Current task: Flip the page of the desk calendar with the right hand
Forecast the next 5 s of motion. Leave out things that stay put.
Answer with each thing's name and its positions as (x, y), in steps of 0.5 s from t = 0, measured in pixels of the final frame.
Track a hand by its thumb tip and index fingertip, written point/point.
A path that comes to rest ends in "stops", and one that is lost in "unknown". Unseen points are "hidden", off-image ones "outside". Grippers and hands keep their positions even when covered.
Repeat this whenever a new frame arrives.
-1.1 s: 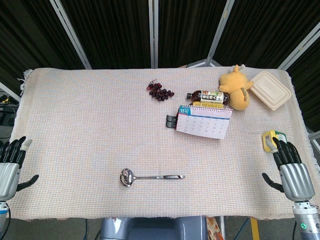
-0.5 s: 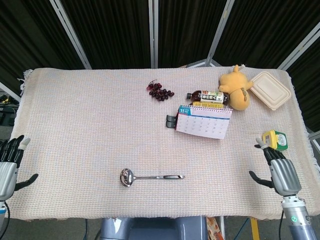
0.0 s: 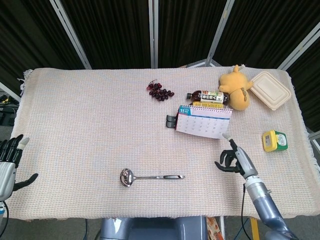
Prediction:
spiral desk calendar with red base: (204, 121) (204, 121) (204, 120) (203, 119) (203, 119) (203, 118) (199, 116) (199, 114) (199, 111) (199, 104) (201, 103)
right robot hand: (215, 162)/(223, 134) (203, 158)/(212, 135) (204, 150)/(215, 131) (205, 143)/(217, 128) (206, 143)/(217, 128) (204, 142)/(215, 128) (197, 140)/(207, 124) (196, 136)/(205, 121) (204, 127)/(207, 113) (218, 110)/(230, 88) (212, 114)/(226, 86)

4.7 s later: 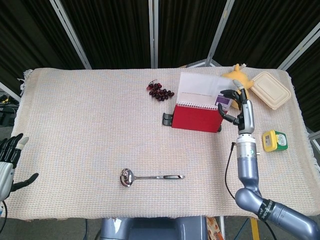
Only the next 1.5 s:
right robot hand: (219, 104)/(234, 80) (206, 121)/(221, 89) (203, 122)/(216, 90) (201, 124)/(212, 91)

